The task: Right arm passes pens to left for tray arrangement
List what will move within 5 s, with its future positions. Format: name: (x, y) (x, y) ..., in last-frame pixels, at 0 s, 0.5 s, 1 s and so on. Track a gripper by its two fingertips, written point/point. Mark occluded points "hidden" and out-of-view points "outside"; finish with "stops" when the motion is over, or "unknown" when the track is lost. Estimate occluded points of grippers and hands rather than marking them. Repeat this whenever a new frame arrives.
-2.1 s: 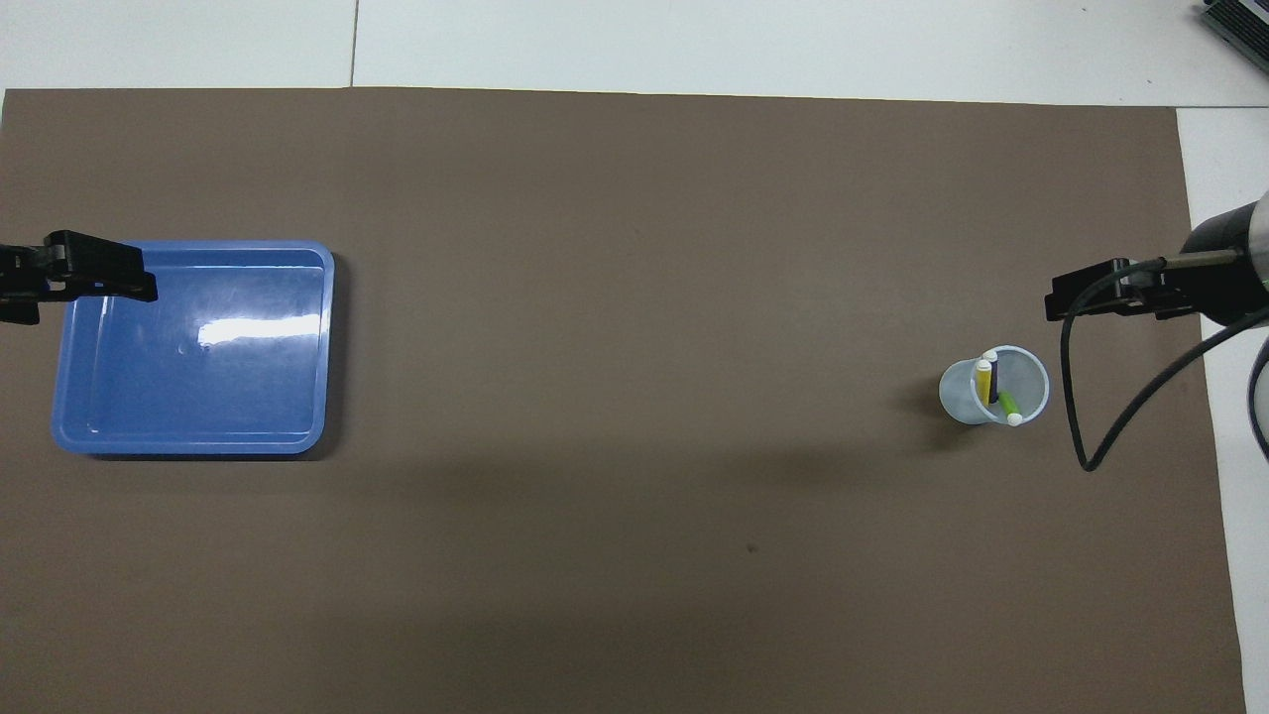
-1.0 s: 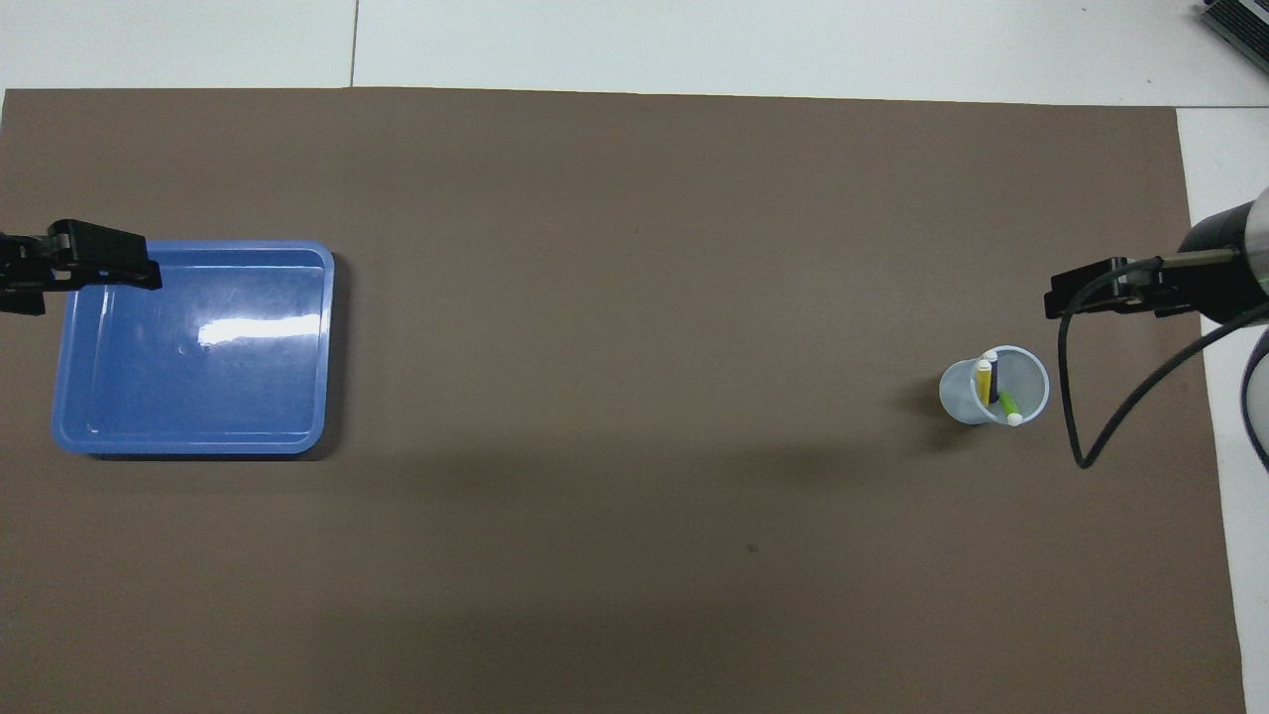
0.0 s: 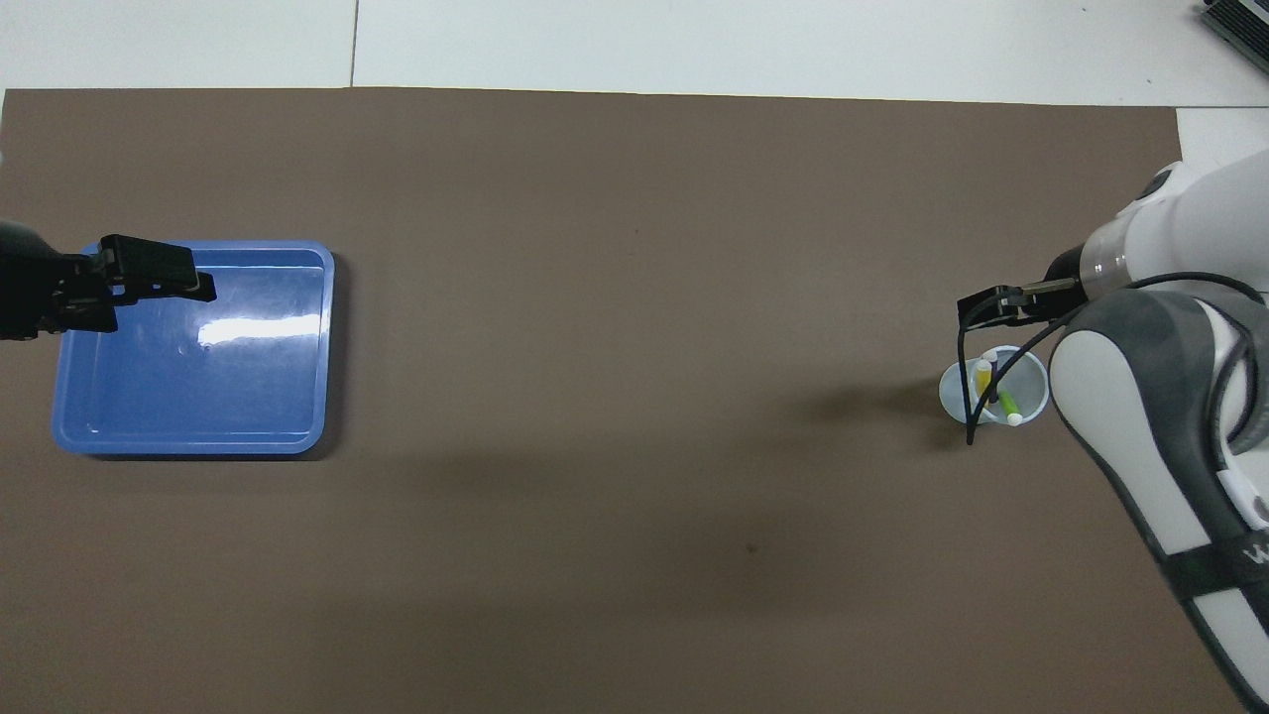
purple pen: (993, 379) (993, 379) (993, 379) (993, 379) (993, 379) (993, 376) (995, 364) (979, 332) (881, 304) (740, 278) (607, 267)
yellow pen: (983, 383) (983, 383) (983, 383) (983, 383) (985, 386) (992, 399) (990, 393) (1009, 378) (1013, 375) hidden hidden
robot's left gripper: (202, 286)/(109, 316) (244, 302)/(161, 334) (288, 313)/(211, 346) (350, 317)/(280, 351) (381, 315)/(313, 353) (394, 317)/(330, 357) (398, 310)/(336, 352) (395, 307)/(334, 351) (402, 303)/(346, 353) (427, 293)/(387, 366) (482, 283)/(457, 361)
robot's right gripper: (1051, 315)/(968, 322) (1015, 337)/(946, 341) (1006, 360)/(944, 364) (1000, 367)/(956, 368) (997, 374)/(964, 374) (1001, 375)/(982, 375) (1023, 363)/(1008, 365) (1038, 320)/(1020, 325) (927, 300)/(911, 300) (766, 280)/(751, 272) (642, 270)/(629, 256)

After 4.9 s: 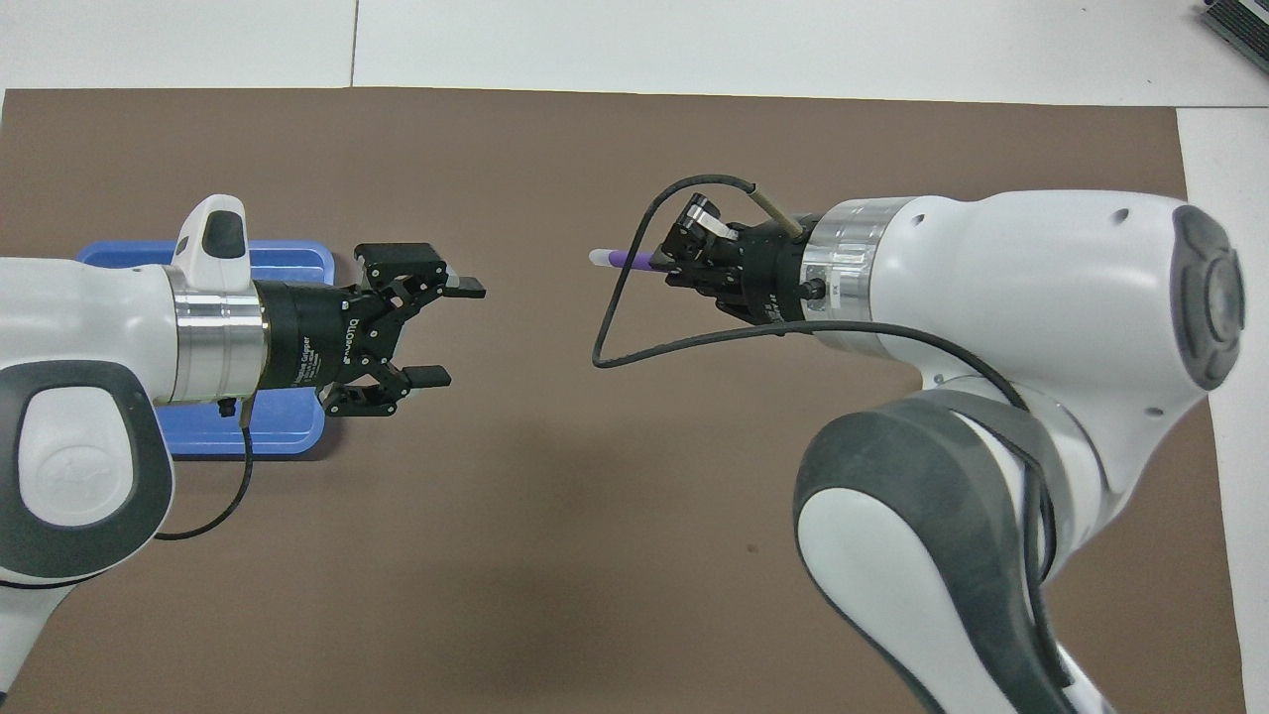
purple pen: (634, 260) (541, 284) (533, 290) (533, 290) (535, 296) (535, 296) (537, 297) (513, 301) (418, 316) (347, 332) (278, 339)
robot's left gripper: (473, 287)/(441, 369) (520, 257)/(502, 345) (531, 267)/(518, 331) (546, 270)/(538, 317) (542, 275)/(539, 297) (546, 279)/(542, 300) (550, 291)/(547, 308) (530, 294)/(525, 310) (427, 316)/(418, 327) (336, 340)/(323, 345) (265, 352)/(250, 353)
robot's right gripper: (676, 272)/(663, 259) (573, 300)/(561, 286) (566, 305)/(555, 291) (567, 307)/(555, 292) (561, 313)/(550, 299) (568, 316)/(549, 292) (697, 324)/(626, 272) (905, 294)/(823, 300) (1006, 351)/(924, 381) (1041, 388)/(978, 412) (1036, 403)/(983, 421)

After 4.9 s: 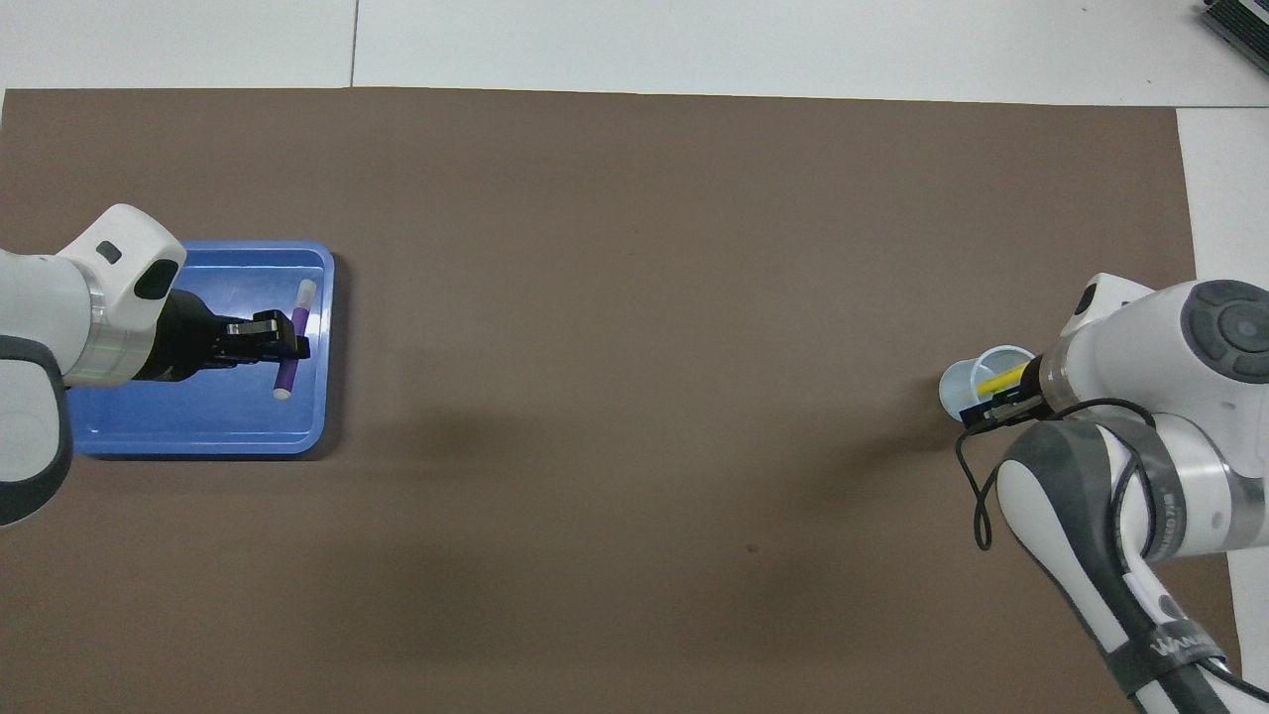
purple pen: (294, 339) (240, 337) (243, 333) (246, 328) (249, 323) (250, 321) stops
green pen: (997, 397) (997, 397) (997, 397) (998, 397) (1004, 392) (1009, 375) (948, 345) (867, 321) (731, 317) (652, 323) (624, 321)
yellow pen: (1013, 375) (1013, 375) (998, 381) (987, 380) (985, 373) (988, 369) (994, 371) (999, 373) (999, 373) hidden hidden
robot's left gripper: (279, 350)/(265, 352) (247, 345)/(233, 346) (251, 338)/(237, 338) (255, 335)/(242, 335) (253, 332)/(239, 331) (259, 329)/(246, 328) (277, 332)/(239, 328) (286, 330)/(224, 324) (301, 300)/(241, 308) (351, 250)/(297, 285) (401, 226)/(368, 287)
robot's right gripper: (1040, 400)/(981, 420) (1036, 408)/(988, 423) (1029, 411)/(997, 422) (1021, 413)/(1007, 418) (1029, 410)/(1015, 415) (1070, 372)/(1055, 380) (1075, 340)/(1058, 350) (908, 339)/(891, 343) (750, 345)/(734, 341) (678, 354)/(665, 346) (640, 353)/(628, 342)

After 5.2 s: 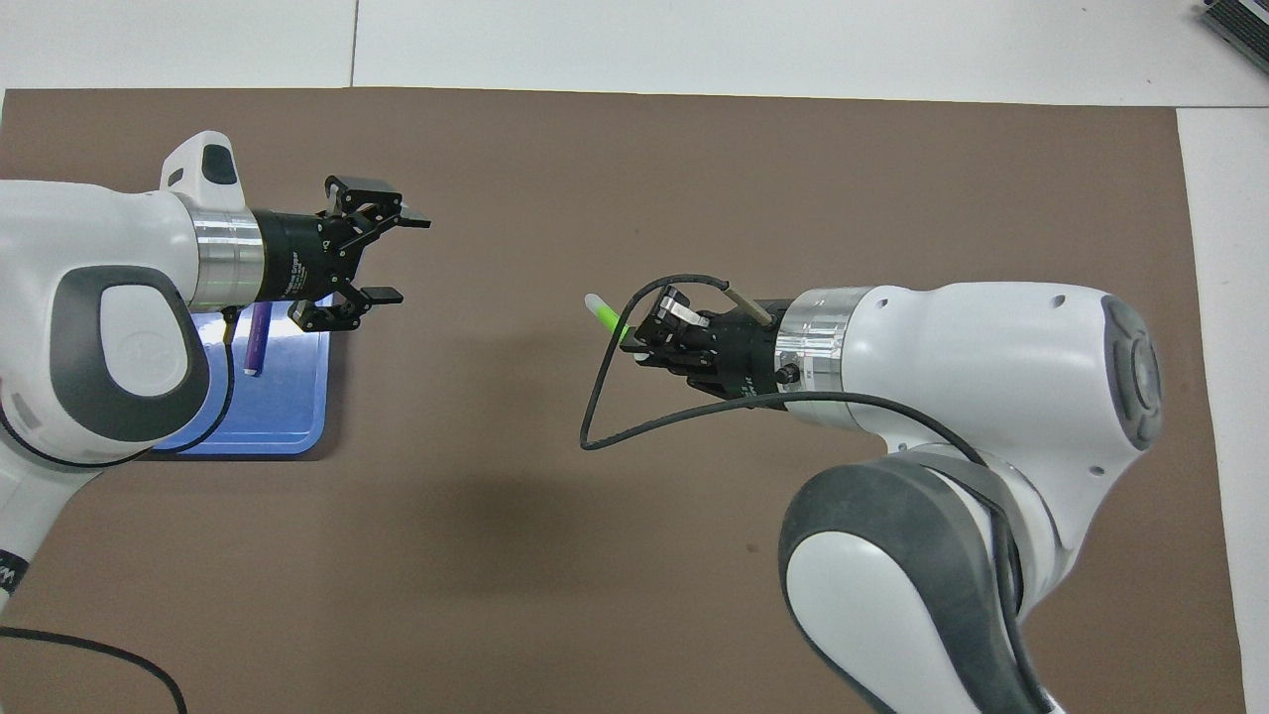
green pen: (611, 319) (608, 309) (577, 307) (577, 307) (578, 305) (580, 302) (576, 306) (553, 316) (484, 333) (323, 374) (220, 384)
robot's left gripper: (421, 218)/(397, 288) (472, 204)/(467, 286) (548, 240)/(545, 314) (577, 257)/(580, 316) (580, 265)/(583, 311) (580, 282)/(582, 304) (581, 285)/(581, 303) (545, 293)/(543, 310) (457, 310)/(451, 325) (318, 344)/(308, 355) (226, 361)/(213, 367)
robot's right gripper: (642, 353)/(630, 342) (619, 342)/(607, 332) (600, 341)/(589, 329) (601, 340)/(589, 329) (601, 338)/(590, 326) (606, 328)/(595, 316) (614, 336)/(591, 313) (775, 329)/(700, 302) (941, 300)/(858, 322) (1027, 312)/(949, 344) (1052, 326)/(977, 352)

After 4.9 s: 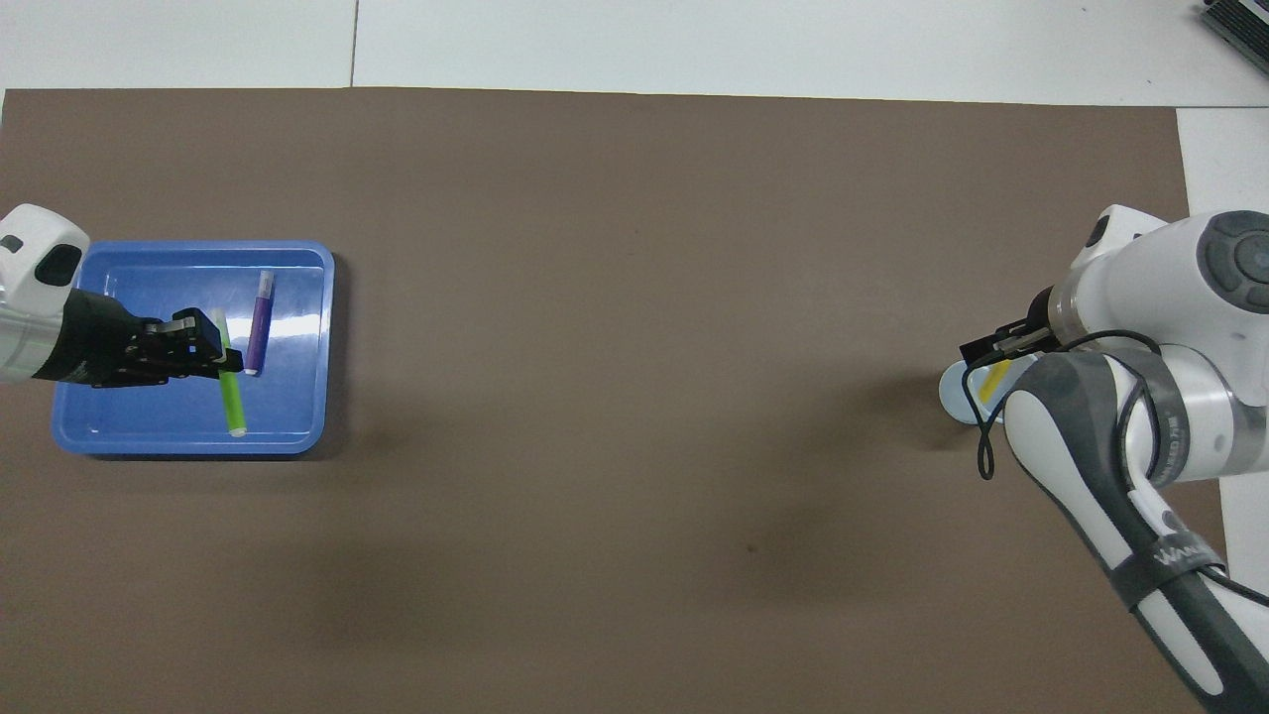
green pen: (230, 383) (165, 389) (163, 379) (169, 374) (182, 379) (187, 380) stops
yellow pen: (999, 373) (999, 373) (999, 373) (999, 373) (999, 373) (1000, 373) (1001, 374) (1004, 374) (1008, 369) (952, 365) (823, 353)
robot's left gripper: (238, 358)/(225, 365) (174, 378)/(161, 380) (171, 369)/(158, 370) (183, 358)/(171, 358) (192, 367)/(180, 368) (194, 373)/(181, 374) (210, 367)/(175, 369) (203, 350)/(140, 354) (209, 327)/(146, 341) (263, 278)/(210, 318) (302, 230)/(268, 298)
robot's right gripper: (1053, 324)/(978, 352) (1039, 338)/(971, 356) (1062, 347)/(993, 363) (1043, 344)/(982, 356) (1034, 347)/(981, 357) (1027, 352)/(995, 357) (1022, 353)/(1007, 355) (1026, 356)/(1011, 358) (1035, 336)/(1019, 340) (999, 320)/(981, 327) (867, 318)/(849, 316)

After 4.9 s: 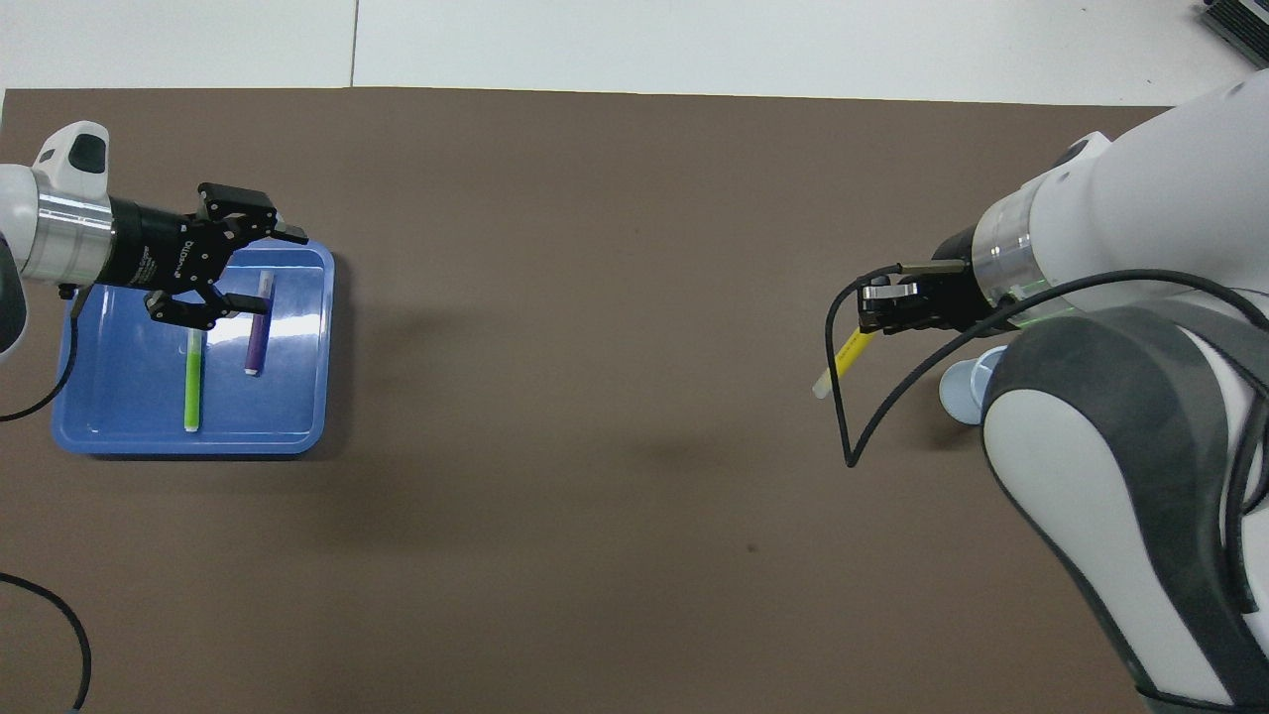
yellow pen: (845, 359) (696, 317) (598, 294) (542, 284) (528, 287) (525, 290) (527, 288) (532, 289) (533, 292) (535, 292) (529, 319)
robot's left gripper: (299, 236)/(262, 301) (321, 201)/(304, 287) (389, 174)/(387, 268) (456, 173)/(471, 268) (493, 215)/(514, 311) (519, 244)/(538, 328) (519, 242)/(539, 320) (534, 262)/(547, 309) (540, 276)/(545, 295) (541, 276)/(546, 295) (522, 299)/(521, 318)
robot's right gripper: (885, 323)/(867, 322) (746, 296)/(730, 288) (641, 289)/(628, 276) (595, 294)/(584, 280) (579, 295)/(569, 280) (580, 296)/(570, 281) (582, 295)/(572, 280) (582, 295)/(573, 280) (585, 292)/(576, 277) (593, 296)/(574, 265) (732, 327)/(657, 284)

